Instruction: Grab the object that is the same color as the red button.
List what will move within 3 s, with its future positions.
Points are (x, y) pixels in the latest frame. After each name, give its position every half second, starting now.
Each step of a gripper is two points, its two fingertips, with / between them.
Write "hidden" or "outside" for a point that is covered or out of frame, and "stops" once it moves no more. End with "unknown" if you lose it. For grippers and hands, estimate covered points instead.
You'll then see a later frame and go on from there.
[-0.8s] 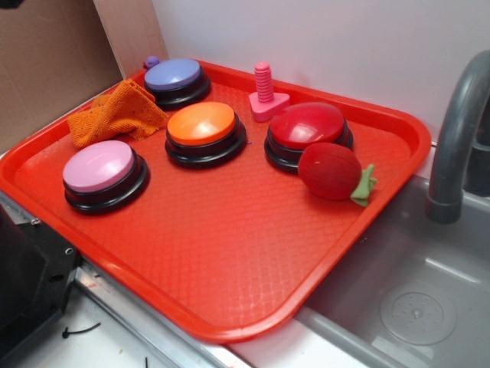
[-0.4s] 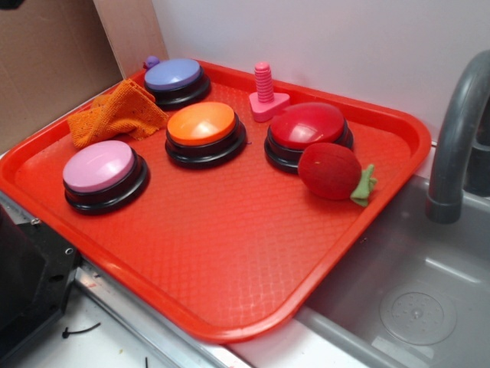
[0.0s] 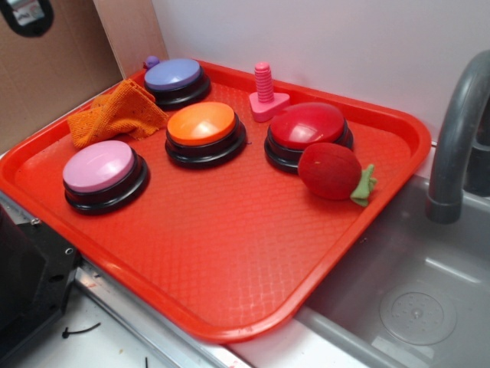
red plush strawberry: (335, 173) (335, 173) (335, 173) (335, 173) (335, 173) (336, 167) (336, 162)
robot's right gripper: outside/(45, 22) outside/(118, 37) (259, 32)/(219, 78) (340, 104)/(293, 138) (364, 142)/(318, 177) (360, 181)/(318, 213) (357, 181)/(325, 206)

